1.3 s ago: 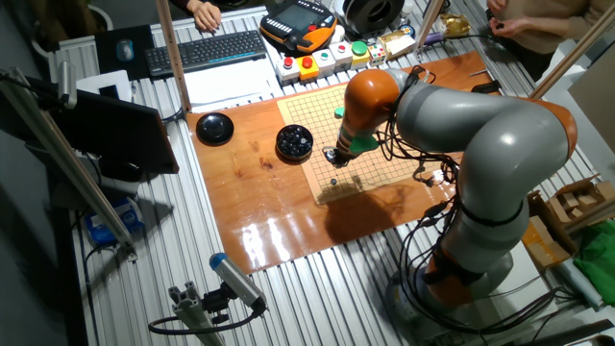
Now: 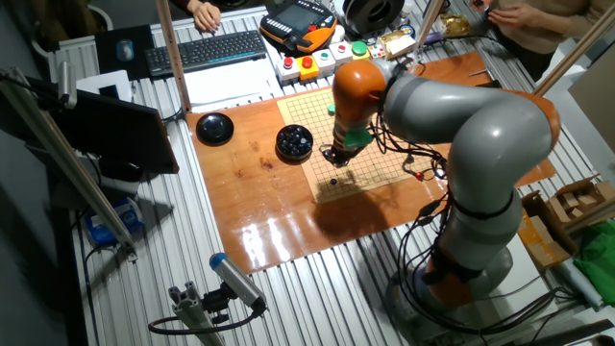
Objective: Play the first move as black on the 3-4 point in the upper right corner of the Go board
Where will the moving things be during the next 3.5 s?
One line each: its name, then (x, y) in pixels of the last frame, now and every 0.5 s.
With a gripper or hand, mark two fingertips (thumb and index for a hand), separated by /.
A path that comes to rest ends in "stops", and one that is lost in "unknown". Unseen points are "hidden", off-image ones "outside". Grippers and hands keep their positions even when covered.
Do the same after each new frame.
human hand on the left: (203, 29)/(212, 30) (203, 29)/(212, 30) (207, 27)/(215, 32) (255, 37)/(264, 23) outside outside outside (214, 36)/(225, 37)
gripper: (338, 164)/(338, 164) (339, 149)/(339, 149) (340, 141)/(340, 141) stops

